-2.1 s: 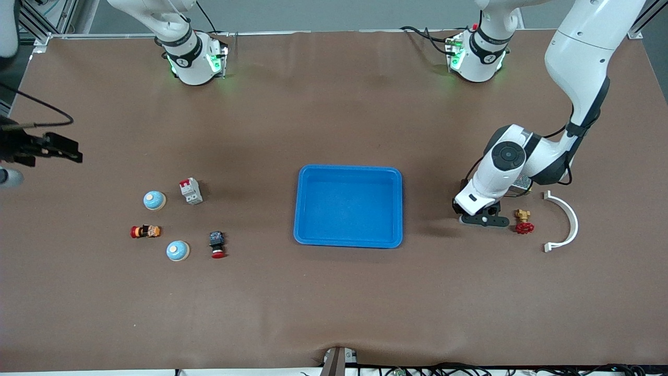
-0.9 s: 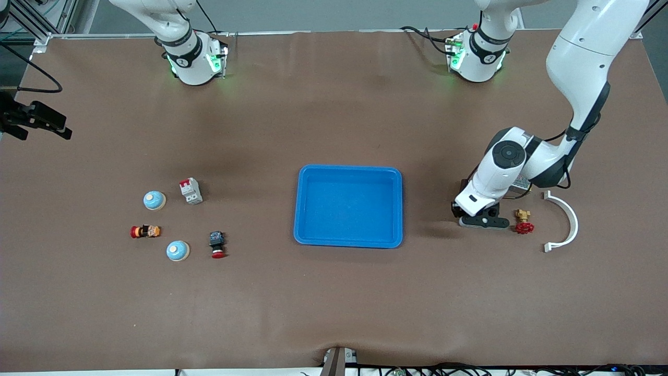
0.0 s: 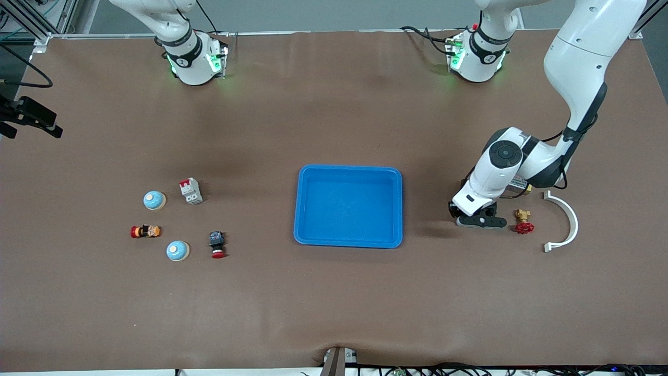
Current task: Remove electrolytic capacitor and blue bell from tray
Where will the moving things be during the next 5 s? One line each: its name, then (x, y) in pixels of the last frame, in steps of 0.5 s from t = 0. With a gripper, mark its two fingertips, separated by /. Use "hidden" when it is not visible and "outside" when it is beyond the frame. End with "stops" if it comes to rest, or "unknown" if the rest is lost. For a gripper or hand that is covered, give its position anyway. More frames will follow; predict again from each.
robot's left gripper: (460, 220)/(470, 221) (461, 221)/(471, 221) (459, 220)/(474, 221) (453, 218)/(481, 220) (455, 221)/(483, 223) (474, 241)/(504, 240) (492, 263)/(523, 261) (519, 275)/(552, 273) (508, 284)/(541, 283) (483, 291)/(515, 290) (478, 289)/(509, 287)
robot's right gripper: (18, 135)/(60, 135) (5, 133)/(49, 133) stops

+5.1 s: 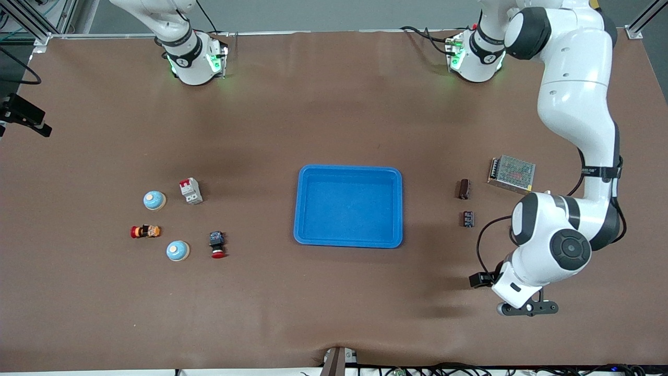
robot's left gripper: (477, 285)/(508, 283) (498, 255)/(535, 254) (571, 205)/(617, 205) (596, 165)/(645, 164) (612, 152)/(660, 151) (619, 146)/(667, 144) (606, 141)/(654, 140) (620, 139)/(667, 136) (592, 152)/(638, 154) (578, 154)/(623, 158) (576, 153)/(622, 157)

